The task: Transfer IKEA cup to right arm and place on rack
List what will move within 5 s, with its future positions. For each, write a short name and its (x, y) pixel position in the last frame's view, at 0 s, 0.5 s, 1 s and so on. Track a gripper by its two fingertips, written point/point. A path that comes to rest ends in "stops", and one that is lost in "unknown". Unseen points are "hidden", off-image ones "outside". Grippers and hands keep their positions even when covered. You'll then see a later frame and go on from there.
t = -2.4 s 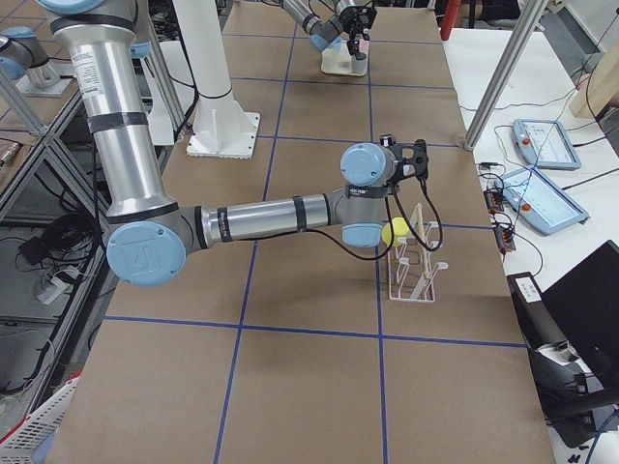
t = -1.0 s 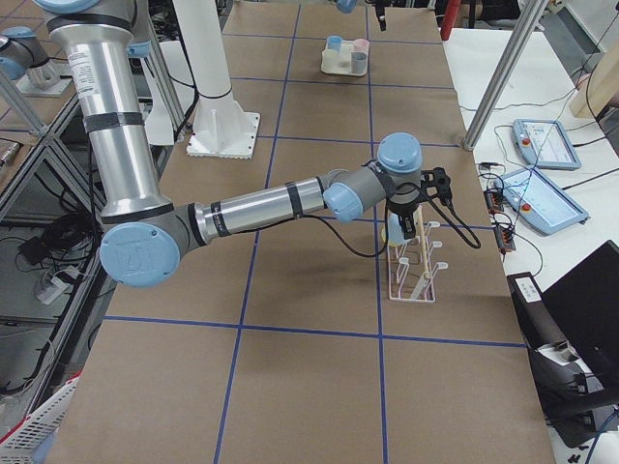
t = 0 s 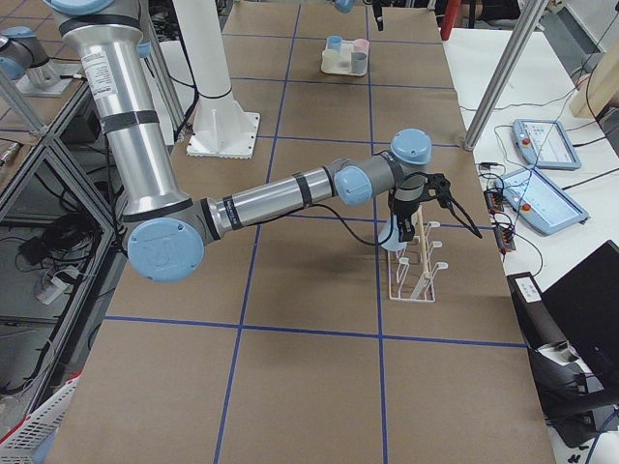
pale blue cup: (393, 234) (397, 237) (399, 239) (401, 240) (403, 241) (402, 245) (400, 249) stops
robot's left gripper: (382, 31)/(381, 28) (381, 31)/(381, 28) (381, 31)/(381, 28) (382, 31)/(381, 28) (382, 31)/(381, 28) (381, 31)/(381, 28) (383, 26)/(381, 25) (378, 21)/(374, 24) (367, 25)/(364, 29) (359, 25)/(356, 29) (351, 30)/(349, 36)
robot's right gripper: (397, 220)/(402, 239) (402, 223)/(408, 242) (407, 225)/(413, 244) (405, 227)/(411, 245) (406, 227)/(412, 246) (408, 219)/(416, 244) (409, 204)/(416, 229) (406, 195)/(412, 221) (403, 189)/(407, 214) (399, 187)/(404, 212) (398, 187)/(402, 212)

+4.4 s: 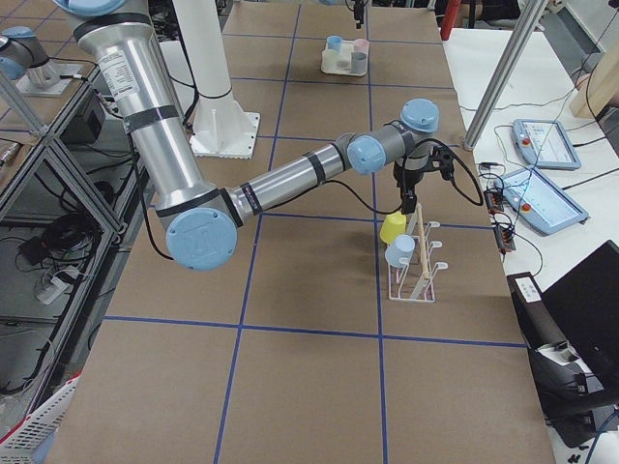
light blue cup: (334, 45) (334, 45) (334, 45) (334, 45) (334, 45) (334, 45) (335, 42) (339, 31) (346, 24) (354, 25) (354, 37)
robot's left gripper: (362, 25)/(359, 29) (353, 28)/(351, 33) (344, 28)/(342, 35) (338, 24)/(336, 32) (338, 29)/(336, 37) (335, 34)/(334, 41) (335, 39)/(335, 42) (338, 32)/(338, 33) (346, 14)/(346, 15) (353, 17)/(353, 17) (351, 34)/(351, 34)
robot's right gripper: (400, 187)/(404, 212) (398, 187)/(403, 212) (397, 186)/(402, 211) (397, 187)/(401, 212) (396, 188)/(400, 213) (395, 189)/(400, 214) (395, 189)/(400, 213) (396, 183)/(400, 208) (390, 162)/(392, 187) (375, 121)/(372, 147) (356, 94)/(351, 120)

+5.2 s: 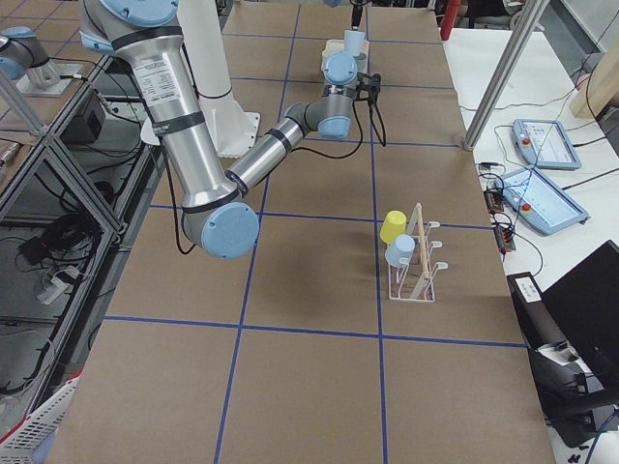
light blue cup: (354, 43) (352, 45) (350, 48) (345, 41) (341, 36) (338, 35) (340, 41) (344, 50) (351, 65) (372, 119) (395, 180)
robot's left gripper: (354, 38)/(354, 38) (358, 50)/(358, 50) (347, 55)/(347, 55) (343, 49)/(343, 48) (334, 46)/(335, 46) (333, 45)/(334, 44) (333, 45)/(334, 43) (332, 49)/(339, 34) (352, 46)/(361, 22) (372, 42)/(379, 25) (381, 36)/(387, 23)
robot's right gripper: (349, 87)/(344, 113) (340, 67)/(336, 95) (338, 50)/(333, 79) (339, 35)/(334, 64) (344, 28)/(337, 56) (342, 28)/(335, 55) (341, 33)/(336, 53) (341, 34)/(337, 53) (350, 57)/(347, 77) (375, 108)/(374, 129) (402, 164)/(404, 186)

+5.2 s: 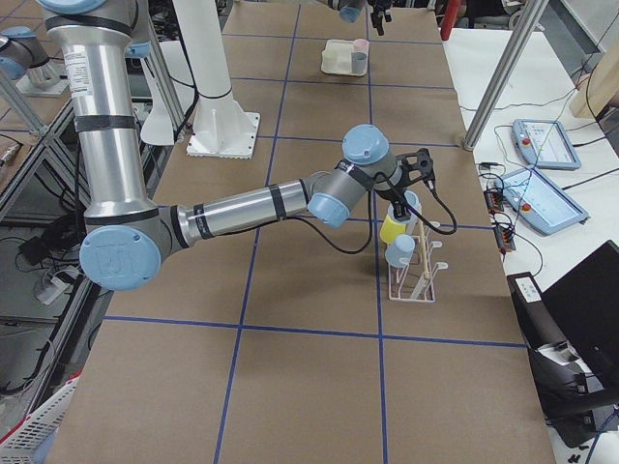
light blue cup: (405, 206) (404, 228) (402, 250) (402, 260) (402, 267) (402, 273) stops
robot's left gripper: (383, 35)/(389, 22) (384, 34)/(390, 22) (384, 34)/(390, 22) (384, 34)/(391, 22) (384, 34)/(391, 22) (384, 34)/(390, 22) (387, 30)/(389, 22) (390, 21)/(389, 20) (390, 19)/(387, 25) (379, 24)/(376, 32) (369, 35)/(367, 41)
robot's right gripper: (403, 189)/(408, 210) (400, 228)/(406, 248) (403, 237)/(410, 257) (408, 242)/(414, 262) (406, 246)/(412, 266) (404, 244)/(412, 270) (409, 234)/(417, 261) (407, 216)/(411, 243) (399, 201)/(402, 229) (396, 199)/(398, 226) (394, 200)/(396, 226)

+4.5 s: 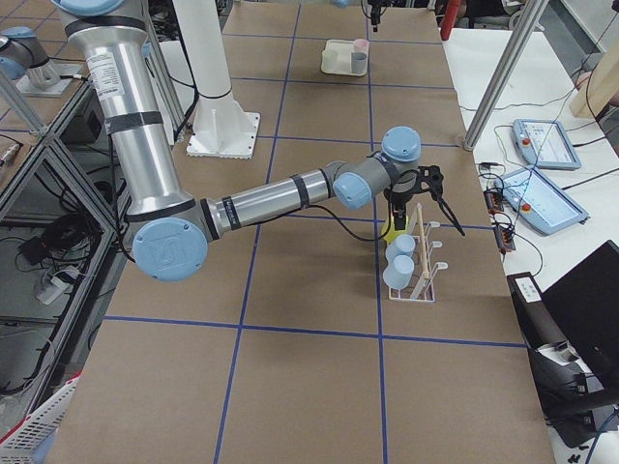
pink cup: (361, 48) (361, 48) (361, 48) (362, 46) (370, 34) (376, 30) (374, 55) (374, 78) (366, 71) (358, 63) (353, 54)
robot's left gripper: (379, 24)/(376, 32) (369, 35)/(367, 41) (365, 39)/(363, 44) (360, 45)/(359, 45) (368, 28)/(368, 28) (376, 22)/(376, 22) (372, 52)/(372, 52) (371, 76)/(371, 76) (364, 79)/(365, 78) (353, 71)/(353, 71) (348, 60)/(349, 60)
robot's right gripper: (396, 199)/(398, 226) (394, 200)/(396, 226) (393, 199)/(396, 226) (393, 198)/(396, 225) (394, 188)/(396, 215) (395, 166)/(394, 193) (387, 136)/(383, 164) (378, 116)/(375, 144) (370, 90)/(366, 119) (365, 67)/(358, 96) (355, 50)/(345, 77)

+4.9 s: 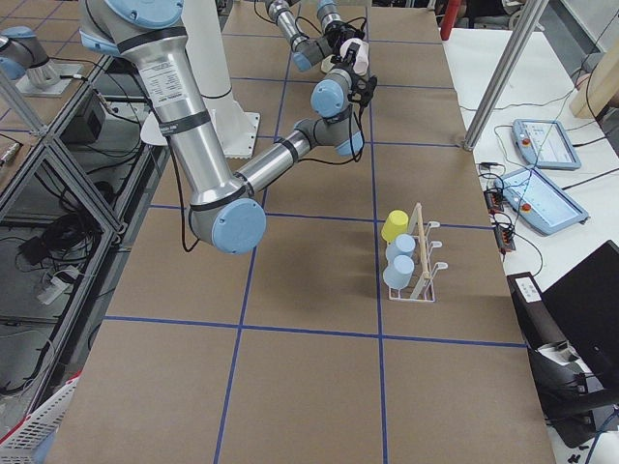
pink cup: (354, 54) (344, 50) (337, 48) (336, 48) (334, 49) (348, 68) (378, 105) (402, 138) (423, 168) (438, 192) (440, 202)
robot's left gripper: (349, 61)/(350, 61) (340, 58)/(340, 57) (331, 58)/(332, 57) (330, 58)/(330, 58) (328, 63)/(334, 53) (334, 65)/(345, 41) (354, 61)/(364, 37) (361, 67)/(370, 46) (363, 69)/(371, 49) stops
robot's right gripper: (355, 51)/(346, 78) (352, 48)/(341, 74) (347, 46)/(337, 72) (344, 46)/(334, 71) (343, 48)/(335, 66) (348, 52)/(341, 70) (381, 95)/(379, 115) (413, 129)/(413, 151) (432, 157)/(437, 178) (443, 179)/(450, 199) (448, 190)/(455, 209)

